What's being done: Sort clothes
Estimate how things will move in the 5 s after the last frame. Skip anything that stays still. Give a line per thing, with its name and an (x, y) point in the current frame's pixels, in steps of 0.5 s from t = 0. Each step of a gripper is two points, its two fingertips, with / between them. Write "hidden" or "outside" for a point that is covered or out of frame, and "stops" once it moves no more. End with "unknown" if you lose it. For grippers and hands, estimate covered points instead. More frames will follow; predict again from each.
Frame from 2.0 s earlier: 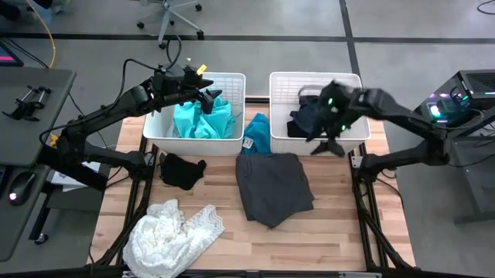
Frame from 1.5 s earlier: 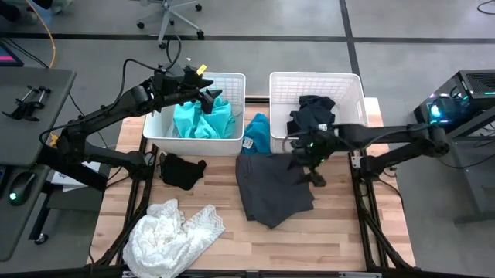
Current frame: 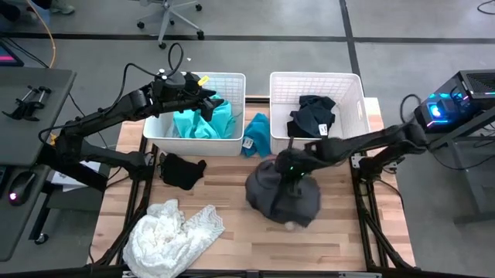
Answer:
dark gray garment: (282, 194) (289, 139) (316, 112) (308, 120) stops
turquoise garment: (203, 119) (203, 119) (203, 119) (203, 119) (203, 119) (203, 119) (203, 119) (207, 120) (211, 122) (198, 117) (194, 115)
robot's left gripper: (216, 93)/(223, 100) (215, 93)/(222, 100) (215, 93)/(222, 100) (213, 98)/(220, 104) (214, 98)/(221, 104) (214, 95)/(222, 102) (215, 93)/(222, 101) (216, 95)/(223, 102) (214, 94)/(221, 101) (203, 89)/(210, 96) (195, 84)/(203, 91)
robot's right gripper: (281, 180)/(281, 180) (299, 108)/(299, 108) (312, 96)/(312, 96) (306, 120)/(307, 118) (306, 96)/(312, 90) (264, 109)/(266, 98) (241, 144)/(240, 133) (243, 153)/(242, 138) (251, 154)/(249, 138) (228, 138)/(226, 126) (247, 157)/(245, 143)

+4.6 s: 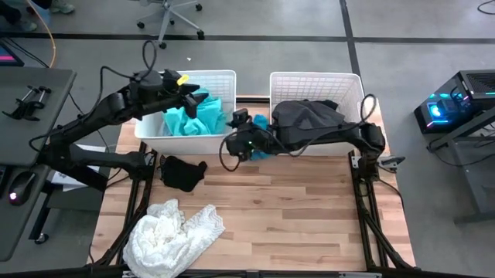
small blue garment with tag: (258, 137) (258, 137) (258, 137) (255, 144) (253, 154) (253, 156) (254, 157) (248, 148) (237, 134) (227, 120) (219, 109)
robot's left gripper: (199, 87)/(207, 94) (195, 84)/(203, 91) (195, 85)/(203, 91) (195, 85)/(203, 91) (196, 80)/(204, 87) (196, 78)/(204, 86) (196, 79)/(204, 87) (196, 80)/(204, 87) (191, 72)/(196, 79) (175, 72)/(182, 78) (194, 98)/(203, 103)
robot's right gripper: (228, 135)/(227, 122) (254, 161)/(252, 148) (253, 152)/(252, 140) (256, 158)/(256, 157) (256, 133)/(256, 133) (250, 150)/(250, 143) (257, 155)/(257, 152) (255, 140)/(255, 140) (236, 75)/(236, 75) (218, 97)/(220, 94) (229, 88)/(233, 79)

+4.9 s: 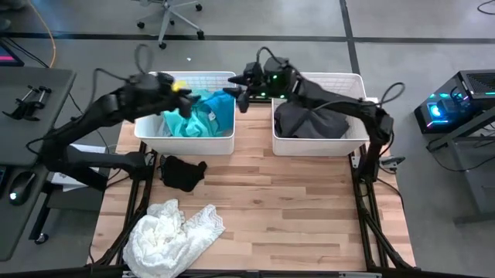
small black garment: (183, 173) (183, 173) (183, 173) (183, 173) (183, 173) (184, 174) (187, 176) (190, 178) (203, 183) (203, 137) (203, 104)
robot's left gripper: (191, 91)/(200, 96) (211, 102)/(220, 108) (203, 112)/(211, 118) (192, 97)/(199, 104) (163, 136)/(168, 144) (171, 178)/(175, 186) (175, 178)/(177, 188) (180, 188)/(180, 189) (188, 173)/(188, 173) (195, 114)/(195, 114) (210, 106)/(210, 106)
robot's right gripper: (223, 90)/(227, 82) (241, 88)/(244, 79) (244, 114)/(248, 104) (237, 108)/(242, 99) (222, 97)/(225, 86) (230, 96)/(234, 86) (230, 94)/(233, 84) (232, 95)/(236, 84) (241, 98)/(244, 87) (223, 125)/(221, 110) (205, 117)/(206, 108)

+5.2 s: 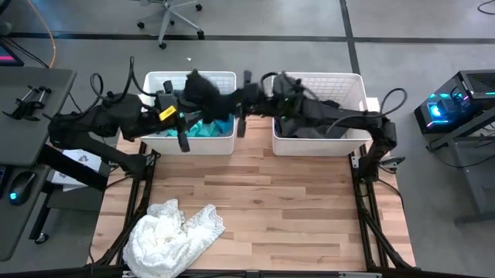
small black garment: (203, 94) (269, 91) (313, 120) (317, 119) stops
white lace garment: (169, 239) (169, 239) (169, 239) (169, 239) (169, 239) (169, 239) (169, 239) (169, 240) (169, 240) (171, 221) (198, 198)
robot's left gripper: (210, 105)/(211, 108) (193, 92)/(198, 102) (197, 92)/(203, 103) (196, 93)/(202, 104) (196, 97)/(202, 106) (194, 139)/(195, 149) (176, 202)/(173, 209) (171, 247)/(165, 259) (169, 239)/(169, 251) (172, 222)/(172, 223) (190, 188)/(190, 188)
robot's right gripper: (213, 101)/(213, 100) (281, 76)/(281, 76) (320, 117)/(321, 117) (319, 120)/(330, 116) (302, 112)/(311, 110) (305, 110)/(313, 107) (289, 92)/(297, 87) (278, 95)/(285, 86) (278, 94)/(286, 86) (275, 102)/(282, 93) (273, 97)/(281, 88)

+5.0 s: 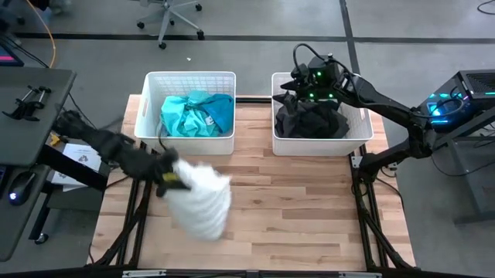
white lace garment: (198, 198) (173, 122) (161, 80) (201, 94) (201, 108) (199, 110) (199, 110) (198, 112) (200, 109) stops
robot's left gripper: (190, 188)/(190, 188) (145, 83)/(144, 83) (148, 43)/(148, 44) (189, 55)/(189, 55) (182, 118)/(183, 119) (176, 108)/(178, 109) (203, 100)/(206, 102) (199, 119)/(200, 119) (191, 90)/(191, 90) (181, 87)/(181, 87) (180, 85)/(180, 85)
robot's right gripper: (273, 97)/(281, 88) (272, 93)/(279, 84) (271, 91)/(278, 83) (270, 102)/(276, 94) (269, 107)/(276, 98) (269, 106)/(276, 97) (273, 106)/(280, 98) (297, 123)/(303, 112) (336, 111)/(344, 103) (328, 133)/(324, 124) (337, 149)/(336, 148)

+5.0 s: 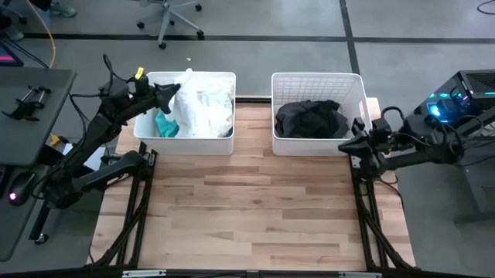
robot's left gripper: (180, 85)/(180, 85) (172, 94)/(173, 95) (164, 114)/(164, 114) (171, 128)/(171, 128) (183, 98)/(184, 98) (171, 87)/(180, 93) (192, 122)/(195, 124) (195, 107)/(198, 110) (210, 173)/(208, 178) (191, 166)/(189, 169) (194, 163)/(194, 163)
robot's right gripper: (337, 149)/(336, 148) (322, 182)/(322, 182) (314, 182)/(314, 182) (309, 170)/(309, 170) (308, 166)/(308, 166) (307, 166)/(307, 166) (307, 166)/(307, 165) (307, 166)/(307, 165) (307, 165)/(307, 165) (307, 164)/(307, 164) (307, 161)/(307, 161)

